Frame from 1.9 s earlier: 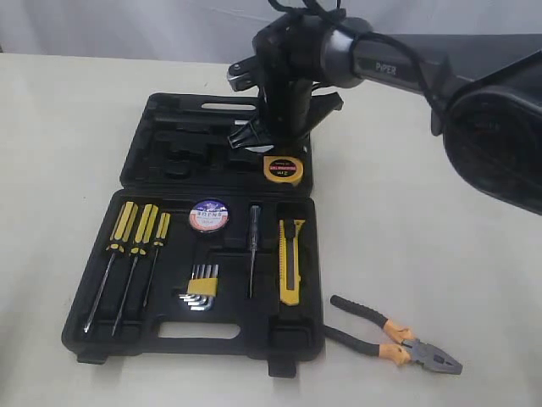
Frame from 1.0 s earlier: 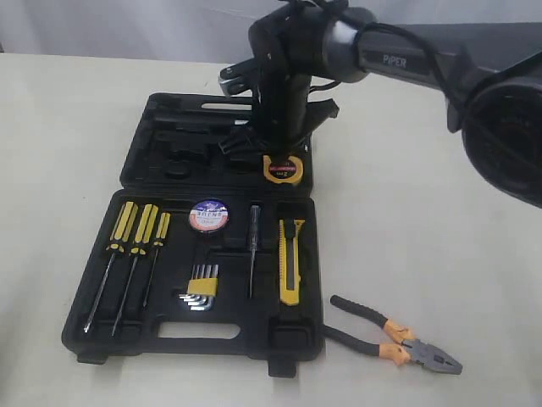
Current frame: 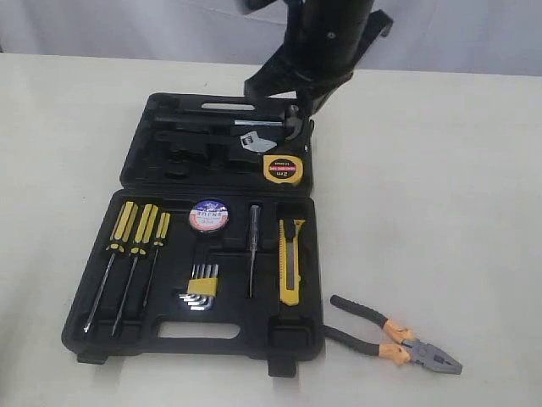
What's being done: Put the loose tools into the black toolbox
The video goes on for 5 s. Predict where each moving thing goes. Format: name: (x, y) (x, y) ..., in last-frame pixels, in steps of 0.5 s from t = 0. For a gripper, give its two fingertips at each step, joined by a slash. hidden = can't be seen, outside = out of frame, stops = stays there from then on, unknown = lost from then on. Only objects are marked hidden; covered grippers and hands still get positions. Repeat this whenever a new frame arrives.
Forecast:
orange and black pliers: (393, 338) (393, 338) (393, 338) (393, 338) (393, 338) (393, 338) (387, 336) (384, 335) (372, 233) (294, 156) (210, 143)
robot's right gripper: (307, 107)/(307, 107) (412, 280)/(412, 280) (446, 387)/(449, 373) (432, 401)/(435, 342) (410, 375)/(417, 327) (414, 376)/(420, 336) (409, 376)/(414, 337) (412, 365)/(415, 333) (473, 307)/(470, 272) (325, 180)/(330, 149) (211, 136)/(215, 112)

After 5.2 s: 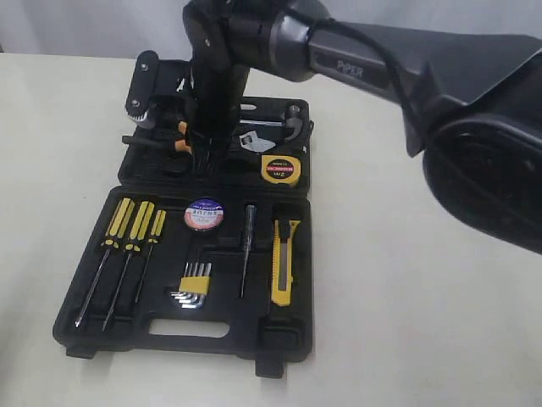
orange and black pliers: (177, 137) (170, 150) (175, 157) (188, 163) (191, 166) stops
robot's right gripper: (204, 156)/(209, 133) (194, 169)/(199, 147) (198, 176)/(202, 154) (209, 182)/(214, 151) (181, 137)/(181, 137) (193, 152)/(193, 152) (157, 128)/(157, 128) (102, 179)/(102, 178) (171, 339)/(171, 339) (151, 384)/(170, 332) (162, 375)/(176, 317)

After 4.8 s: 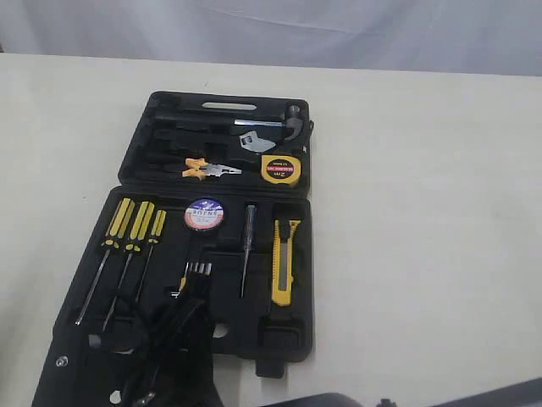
black toolbox: (195, 232) (195, 232) (197, 234) (206, 261) (216, 288) (241, 176) (285, 149) (279, 159) (274, 169) (271, 176) (271, 176)
robot's right gripper: (148, 382)/(167, 322) (177, 362)/(187, 308) (183, 342)/(185, 324) (192, 340)/(196, 318) (188, 272)/(193, 252) (229, 108)/(234, 89) (288, 80)/(293, 67) (286, 91)/(296, 65) (282, 83)/(303, 43) (355, 0)/outside (418, 76)/(418, 76)

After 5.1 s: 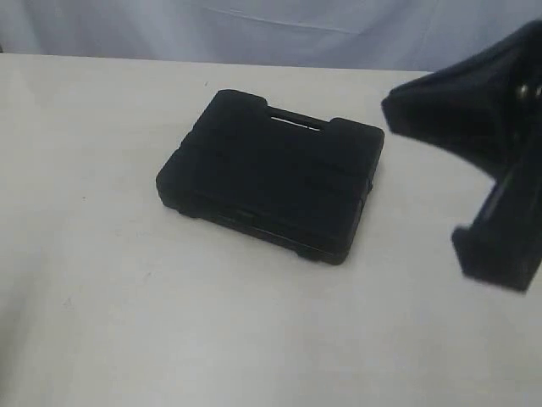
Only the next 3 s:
robot's right gripper: (388, 104)/(388, 103) (348, 205)/(348, 205) (509, 161)/(509, 160) outside (519, 275)/(519, 275) stops

